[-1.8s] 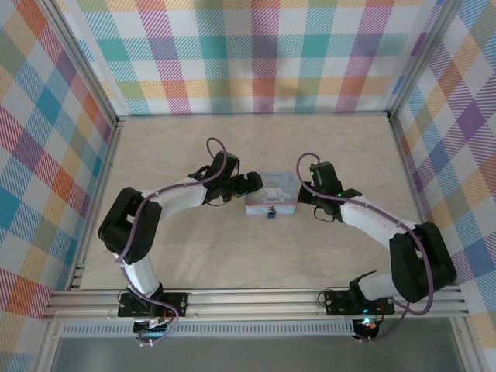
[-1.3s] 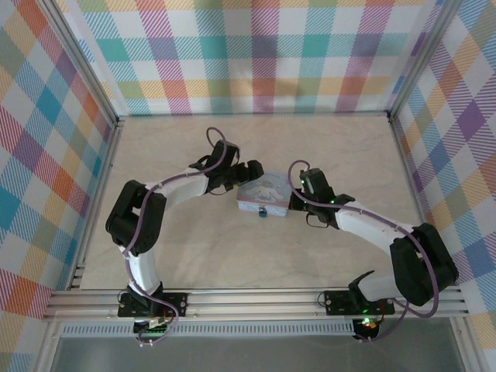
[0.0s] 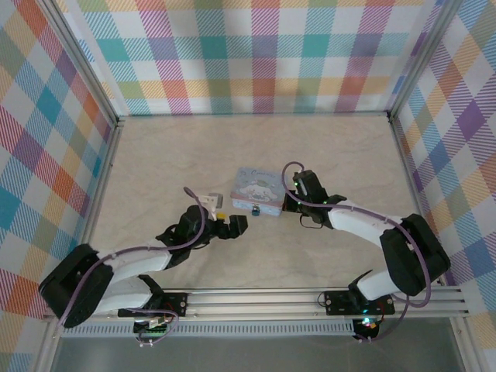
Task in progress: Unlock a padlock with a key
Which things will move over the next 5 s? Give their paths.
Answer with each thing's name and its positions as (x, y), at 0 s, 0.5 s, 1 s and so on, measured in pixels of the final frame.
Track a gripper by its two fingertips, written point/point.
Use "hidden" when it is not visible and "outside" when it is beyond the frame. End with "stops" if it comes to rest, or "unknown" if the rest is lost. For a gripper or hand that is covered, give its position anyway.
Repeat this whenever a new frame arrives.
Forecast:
robot's left gripper: (225, 213)/(246, 217) (241, 211)/(262, 219) (253, 208)/(271, 215) (258, 210)/(269, 215) (261, 210)/(272, 214) (257, 212)/(263, 213) (257, 214)/(259, 214) (260, 209)/(261, 209) (261, 208)/(263, 208) (263, 209)/(264, 208) (266, 205)/(267, 205)
robot's right gripper: (289, 195)/(290, 195) (286, 194)/(287, 194) (285, 194)/(285, 194) (286, 193)/(287, 194) (286, 193)/(287, 193) (285, 192)/(286, 192) (285, 190)/(286, 191) (288, 187)/(289, 187) (307, 192)/(307, 193) (307, 199)/(308, 199) (304, 200)/(304, 200)

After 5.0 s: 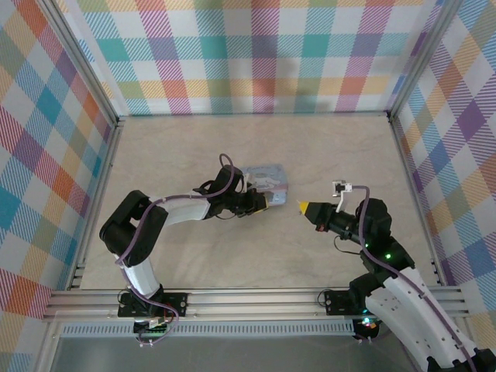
small blue padlock: hidden hidden (268, 198) (269, 196) (270, 195) (271, 194) (271, 193) (271, 193) (272, 192) (271, 189) (269, 185)
small metal key: (299, 203) (296, 210) (295, 212) (288, 215) (282, 212) (277, 208) (275, 206) (274, 204) (274, 201) (273, 197) (272, 194)
robot's left gripper: (266, 205)/(267, 205) (266, 204)/(268, 203) (267, 202)/(269, 202) (268, 200)/(270, 200) (269, 198)/(271, 197) (270, 197)/(271, 196) (270, 197)/(272, 196) (271, 195)/(272, 195) (272, 194)/(273, 193) (270, 191)/(271, 190) (269, 188)/(270, 187)
robot's right gripper: (304, 199)/(304, 199) (301, 208)/(301, 208) (299, 210)/(299, 211) (293, 212)/(293, 212) (287, 209)/(287, 209) (281, 205)/(281, 205) (279, 203)/(279, 204) (278, 202)/(278, 202) (279, 199)/(279, 199) (275, 196)/(275, 196) (275, 192)/(275, 192)

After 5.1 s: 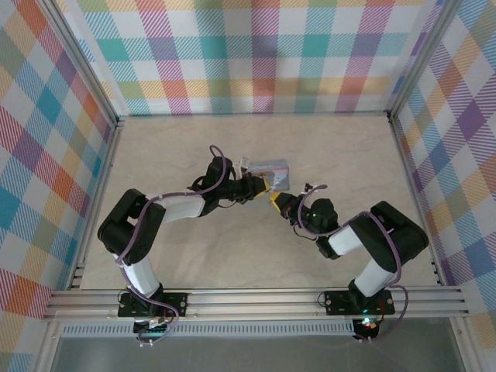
light blue cartoon tin box: (264, 177) (263, 177) (262, 177) (261, 177) (268, 184) (272, 189) stops
small blue padlock: (268, 184) (266, 185) (264, 185) (262, 185) (267, 194) (270, 201) (270, 202) (270, 202) hidden hidden hidden
small metal key: (271, 194) (269, 192) (268, 191) (266, 190) (270, 201) (272, 209) (272, 211) (272, 212) hidden hidden hidden
robot's left gripper: (269, 187)/(270, 187) (268, 185)/(269, 184) (268, 184)/(269, 184) (264, 187)/(265, 186) (270, 202)/(271, 201) stops
robot's right gripper: (275, 191)/(275, 191) (275, 187)/(275, 187) (271, 184)/(271, 184) (268, 187)/(268, 187) (277, 200)/(278, 205) (291, 204)/(296, 207) (288, 218)/(296, 218) (274, 214)/(284, 212) (267, 211)/(277, 207) stops

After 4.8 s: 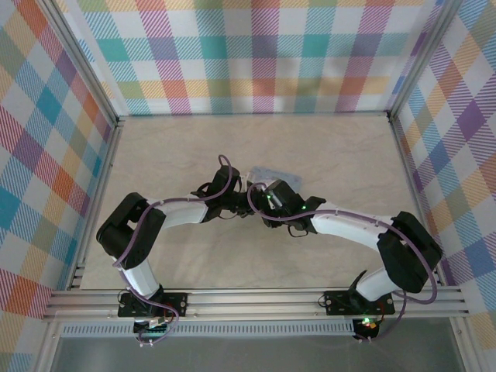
robot's left gripper: (270, 205)/(272, 204) (270, 205)/(271, 205) (269, 207)/(271, 206) (257, 218)/(261, 217) (241, 210)/(250, 209) (229, 198)/(242, 197) (230, 181)/(244, 178) (239, 179)/(248, 178) stops
robot's right gripper: (267, 210)/(276, 205) (272, 208)/(272, 208) (267, 211)/(273, 207) (269, 217)/(277, 215) (276, 212)/(284, 210) (280, 201)/(288, 200) (283, 201)/(296, 199) (280, 219)/(291, 216) (268, 218)/(278, 215) (267, 217)/(274, 215) (267, 214)/(269, 214)

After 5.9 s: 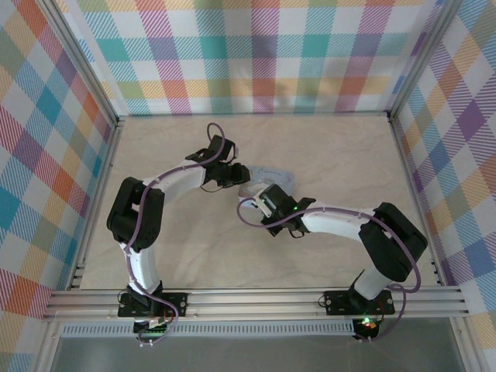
robot's left gripper: (240, 179)/(246, 178) (240, 179)/(247, 178) (240, 179)/(247, 178) (241, 179)/(247, 178) (241, 180)/(248, 178) (233, 178)/(244, 174) (217, 182)/(234, 176) (200, 193)/(224, 186) (193, 204)/(217, 197) (193, 205)/(217, 197) (188, 205)/(213, 198)
robot's right gripper: (270, 214)/(271, 214) (271, 216)/(272, 215) (268, 218)/(269, 217) (266, 214)/(266, 214) (260, 214)/(260, 214) (260, 209)/(260, 209) (287, 197)/(287, 197) (317, 194)/(318, 194) (330, 200)/(331, 200) (331, 201)/(332, 201) (329, 189)/(343, 193)

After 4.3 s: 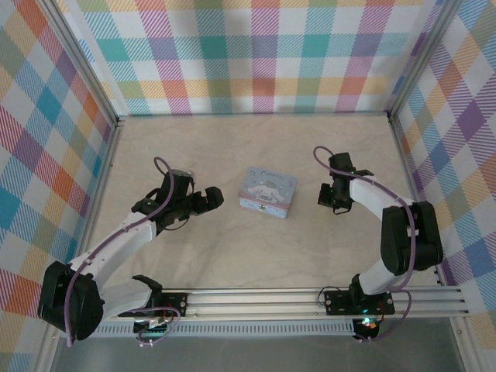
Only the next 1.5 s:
robot's left gripper: (193, 204)/(217, 197) (192, 204)/(217, 196) (175, 193)/(202, 185) (144, 192)/(172, 187)
robot's right gripper: (331, 200)/(331, 200) (328, 198)/(337, 201) (331, 184)/(359, 192) (340, 188)/(369, 194)

